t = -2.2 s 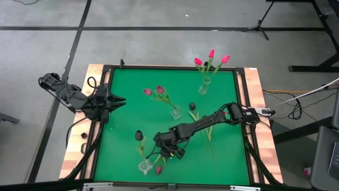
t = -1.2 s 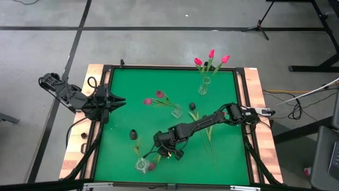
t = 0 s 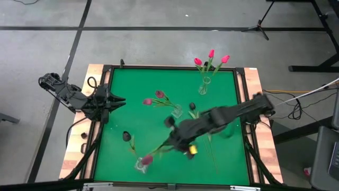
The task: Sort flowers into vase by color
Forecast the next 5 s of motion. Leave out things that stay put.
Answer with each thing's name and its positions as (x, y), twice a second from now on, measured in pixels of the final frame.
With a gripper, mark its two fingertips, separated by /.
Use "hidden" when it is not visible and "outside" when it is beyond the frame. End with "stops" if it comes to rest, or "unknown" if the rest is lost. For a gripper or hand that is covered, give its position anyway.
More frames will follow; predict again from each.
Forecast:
purple tulip: (162, 149) (179, 121) (196, 94) (188, 86) (181, 88) (176, 93) (170, 98) (167, 98) stops
robot's right gripper: (165, 145)/(164, 145) (191, 110)/(191, 110) (196, 92)/(196, 92) (185, 86)/(185, 86) (179, 90)/(179, 90) (180, 90)/(181, 90) (177, 98)/(178, 94) (181, 98)/(183, 92) (194, 110)/(197, 106) (193, 117)/(197, 113) (195, 121)/(199, 119)

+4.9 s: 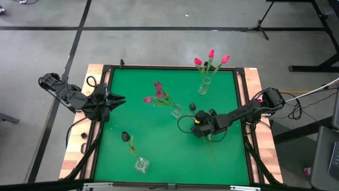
black tulip: (198, 123) (199, 124) (200, 116) (191, 112) (167, 128) (143, 141) (122, 148) (116, 141) (115, 141) stops
black tulip: (210, 139) (215, 136) (219, 134) stops
robot's left gripper: (126, 98)/(126, 101) (126, 99)/(126, 102) (126, 96)/(126, 99) (125, 114)/(125, 117) (109, 137)/(105, 139) (115, 141)/(112, 143) (113, 141)/(110, 145) (120, 141)/(118, 145) (121, 147)/(119, 151) (125, 148)/(123, 152) (127, 149)/(125, 153)
robot's right gripper: (195, 121)/(199, 117) (197, 120)/(197, 120) (197, 115)/(197, 115) (195, 103)/(195, 103) (165, 128)/(165, 128) (137, 142)/(137, 142) (118, 144)/(118, 144) (116, 139)/(116, 139) (114, 141)/(114, 140) (114, 143)/(113, 142) (114, 144)/(113, 144)

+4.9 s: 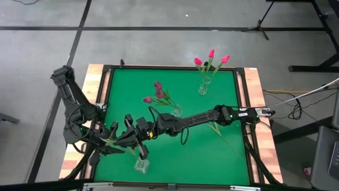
black tulip: (114, 143) (114, 144) (118, 146) (121, 149) (126, 153) (123, 147) (123, 147) (124, 146) (124, 146) (124, 144) (123, 142)
robot's left gripper: (127, 148)/(125, 152) (128, 148)/(127, 151) (122, 154)/(122, 154) (114, 151)/(114, 151) (115, 148)/(115, 148) (117, 147)/(117, 147) (120, 150)/(120, 150) (125, 142)/(124, 144) (123, 150)/(121, 154) (126, 146)/(123, 155) (132, 144)/(129, 153)
robot's right gripper: (114, 144)/(113, 144) (113, 145)/(113, 145) (114, 148)/(113, 146) (124, 158)/(121, 154) (123, 154)/(121, 150) (123, 149)/(120, 144) (123, 149)/(120, 144) (123, 148)/(120, 143) (124, 148)/(121, 144) (123, 145)/(119, 140) (121, 143)/(118, 138)

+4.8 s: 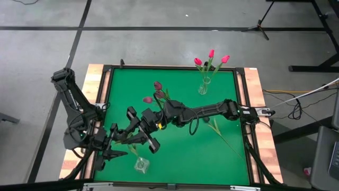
black tulip: (123, 142) (123, 142) (124, 142) (125, 144) (124, 139) (121, 132) (125, 133) (139, 143) (133, 154) (131, 162) (136, 156)
robot's left gripper: (130, 144)/(128, 153) (132, 147)/(130, 153) (131, 151)/(130, 151) (125, 149)/(125, 149) (120, 148)/(120, 148) (113, 146)/(113, 146) (119, 147)/(119, 147) (131, 156)/(131, 156) (125, 176)/(125, 176) (133, 163)/(133, 163) (137, 162)/(137, 162)
robot's right gripper: (121, 142)/(118, 137) (121, 143)/(118, 138) (120, 143)/(118, 139) (126, 154)/(122, 148) (131, 158)/(121, 147) (130, 151)/(122, 139) (150, 146)/(143, 132) (175, 133)/(174, 115) (178, 128)/(177, 110) stops

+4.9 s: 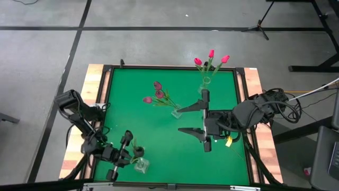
black tulip: (136, 158) (136, 150) (136, 143) (135, 143) (133, 146) stops
robot's left gripper: (136, 162)/(136, 162) (140, 161)/(140, 161) (139, 155)/(138, 160) (134, 154)/(133, 162) (134, 155)/(131, 166) (134, 160)/(131, 170) (127, 162)/(124, 172) (126, 163)/(121, 172) (112, 168)/(103, 177) (105, 163)/(96, 173) (109, 157)/(102, 168)
robot's right gripper: (178, 128)/(178, 111) (179, 129)/(178, 111) (179, 129)/(178, 112) (180, 124)/(180, 109) (183, 121)/(184, 107) (184, 121)/(185, 107) (196, 120)/(200, 109) (211, 125)/(216, 118) (210, 125)/(213, 118) (211, 127)/(214, 121) (210, 126)/(212, 122)

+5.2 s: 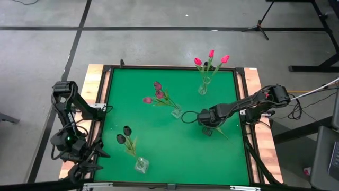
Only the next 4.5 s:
black tulip: (217, 129) (194, 119) (178, 120) (166, 137) (155, 148) (141, 154) (127, 156) (126, 152) stops
robot's left gripper: (109, 157)/(102, 168) (109, 158)/(101, 168) (110, 160)/(102, 171) (118, 156)/(111, 167) (127, 157)/(120, 167) (130, 154)/(124, 165) (122, 158)/(117, 171) (130, 152)/(127, 164) (137, 159)/(133, 170) (137, 161)/(134, 170)
robot's right gripper: (210, 123)/(211, 123) (195, 120)/(195, 119) (172, 114)/(172, 114) (163, 140)/(163, 139) (152, 149)/(151, 148) (139, 153)/(139, 153) (123, 155)/(122, 154) (122, 151)/(122, 150) stops

